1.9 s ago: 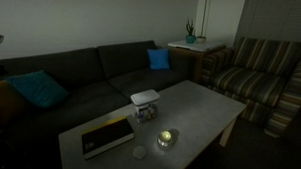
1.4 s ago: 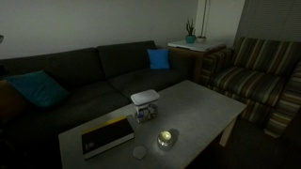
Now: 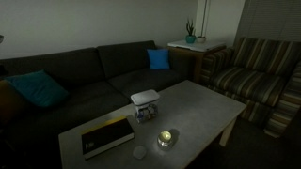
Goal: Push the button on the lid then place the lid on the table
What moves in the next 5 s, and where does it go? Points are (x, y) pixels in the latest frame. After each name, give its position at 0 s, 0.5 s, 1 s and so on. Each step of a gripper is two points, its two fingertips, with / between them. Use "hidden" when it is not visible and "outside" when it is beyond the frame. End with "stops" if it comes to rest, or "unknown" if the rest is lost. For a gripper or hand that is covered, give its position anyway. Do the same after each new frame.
gripper: outside outside outside outside outside outside outside outside outside (113, 17)/(97, 13) (119, 22)/(103, 18)

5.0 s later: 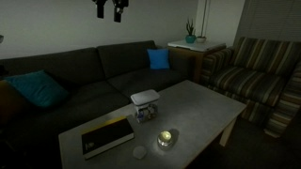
gripper: (119, 22)/(103, 18) (140, 42)/(122, 41) (149, 59)/(133, 56) (150, 63)/(135, 60) (146, 68)/(132, 64) (137, 79)/(125, 74) (147, 86)/(133, 81) (149, 93)/(136, 89) (147, 93)/(142, 91) (145, 92)/(145, 92) (146, 90)/(146, 90)

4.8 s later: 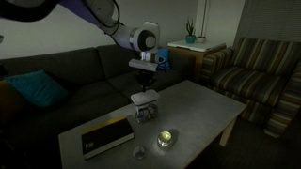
gripper: (145, 92)/(145, 92) (146, 91)/(146, 91) (143, 96)/(143, 96) (141, 97)/(141, 97) (141, 96)/(141, 95) (140, 95)/(140, 95) (140, 95)/(140, 95) (140, 95)/(140, 95) (140, 95)/(140, 95) (144, 92)/(144, 92) (149, 93)/(149, 93)

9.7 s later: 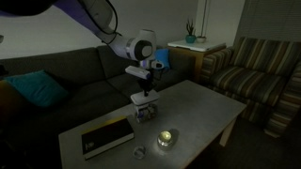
gripper: (147, 96)/(147, 96) (149, 89)/(149, 89) (148, 91)/(148, 91) (150, 94)/(144, 91) (153, 93)/(142, 88) (152, 95)/(141, 91) (152, 97)/(140, 93) (151, 96)/(143, 93) stops

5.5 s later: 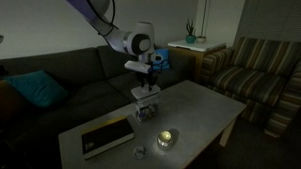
white push-button container lid: (145, 92) (148, 99) (150, 107) (152, 115) (152, 120) (153, 120) (152, 120) (149, 125) (147, 128) stops
gripper: (151, 90)/(144, 88) (151, 92)/(144, 89) (155, 102)/(147, 99) (156, 111)/(148, 108) (157, 118)/(150, 114) (159, 118)/(151, 114) (159, 117)/(151, 113) (155, 123)/(148, 118) (149, 129)/(142, 124) (148, 128)/(141, 123) (152, 128)/(144, 124)

